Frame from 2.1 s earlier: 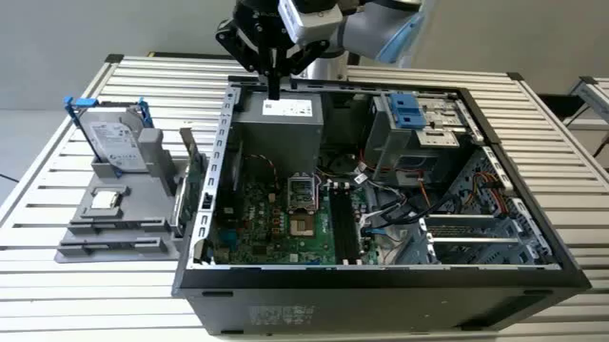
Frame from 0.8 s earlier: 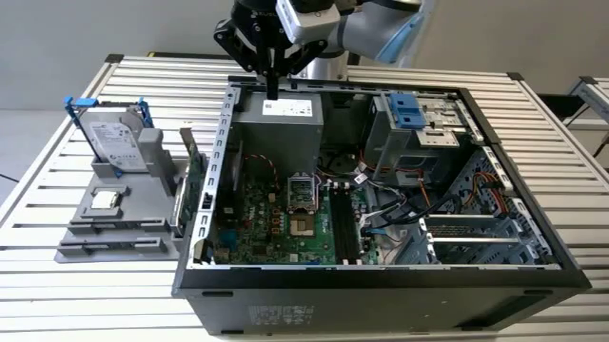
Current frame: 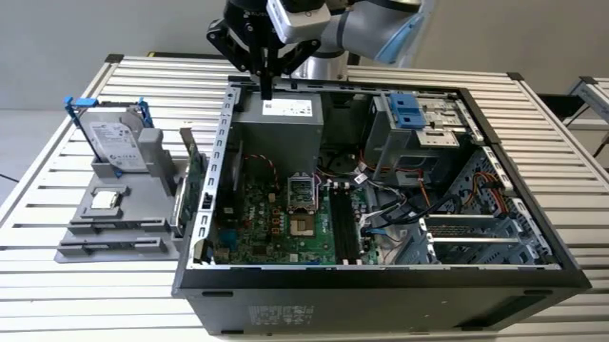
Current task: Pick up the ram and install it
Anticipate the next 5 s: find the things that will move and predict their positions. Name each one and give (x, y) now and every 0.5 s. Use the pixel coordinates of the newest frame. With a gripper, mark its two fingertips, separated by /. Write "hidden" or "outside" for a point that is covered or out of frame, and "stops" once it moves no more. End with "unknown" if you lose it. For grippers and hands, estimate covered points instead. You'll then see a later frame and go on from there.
gripper: (268, 95)/(268, 95) (266, 95)/(266, 95) (265, 95)/(265, 95) (265, 95)/(265, 95) (263, 95)/(263, 95) (260, 95)/(260, 95) (257, 95)/(257, 95) (253, 95)/(253, 95) (250, 95)/(250, 95) (247, 95)/(247, 95) (243, 95)/(243, 95)

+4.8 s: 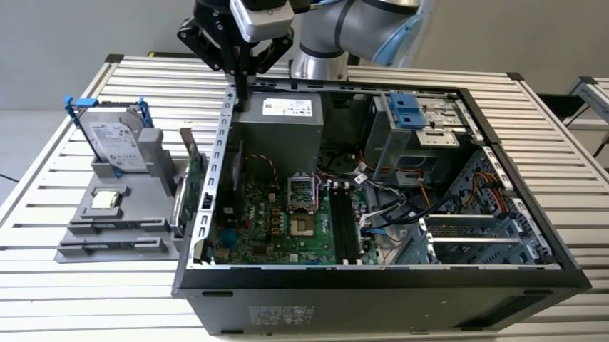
gripper: (245, 95)/(245, 95) (241, 95)/(241, 95) (238, 95)/(238, 95) (234, 94)/(234, 94) (230, 94)/(230, 94) (226, 94)/(226, 94) (222, 94)/(222, 94) (218, 94)/(218, 94) (216, 94)/(216, 94) (213, 95)/(213, 95) (210, 95)/(210, 95)

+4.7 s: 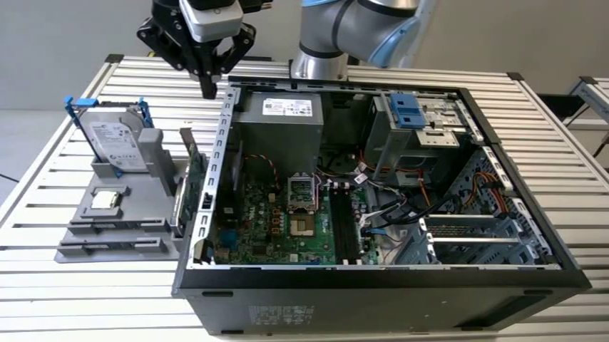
gripper: (212, 95)/(212, 95) (209, 95)/(209, 95) (205, 96)/(205, 96) (202, 96)/(202, 96) (199, 97)/(199, 97) (196, 97)/(196, 97) (192, 97)/(192, 97) (189, 98)/(189, 98) (185, 98)/(185, 98) (182, 98)/(182, 98) (178, 99)/(178, 99)

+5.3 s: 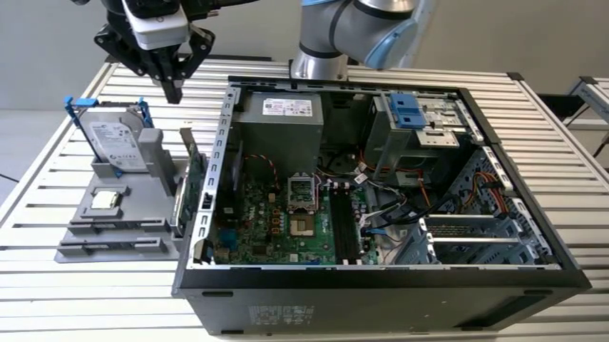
gripper: (176, 99)/(176, 99) (174, 99)/(174, 99) (171, 99)/(171, 99) (167, 99)/(167, 99) (163, 99)/(163, 99) (160, 99)/(160, 99) (157, 99)/(157, 99) (155, 99)/(155, 99) stops

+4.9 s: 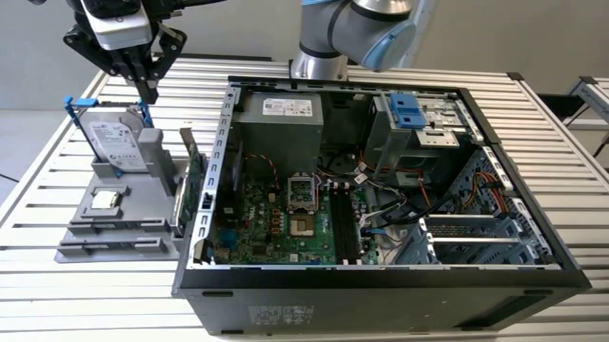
gripper: (152, 99)/(152, 99) (150, 99)/(150, 99) (144, 99)/(144, 99) (135, 99)/(135, 99) (129, 99)/(129, 99) (123, 98)/(123, 98) (119, 98)/(119, 98) (116, 98)/(116, 98) (113, 98)/(113, 98) (110, 98)/(110, 98) (108, 98)/(108, 98)

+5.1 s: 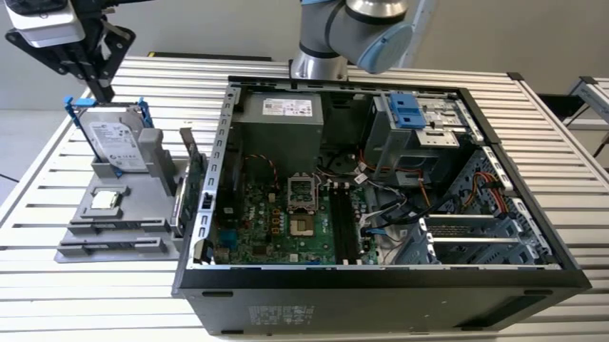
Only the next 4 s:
gripper: (107, 98)/(107, 98) (104, 98)/(104, 98) (100, 98)/(100, 98) (97, 98)/(97, 98) (96, 98)/(96, 98) (96, 98)/(96, 98) (95, 99)/(95, 99) stops

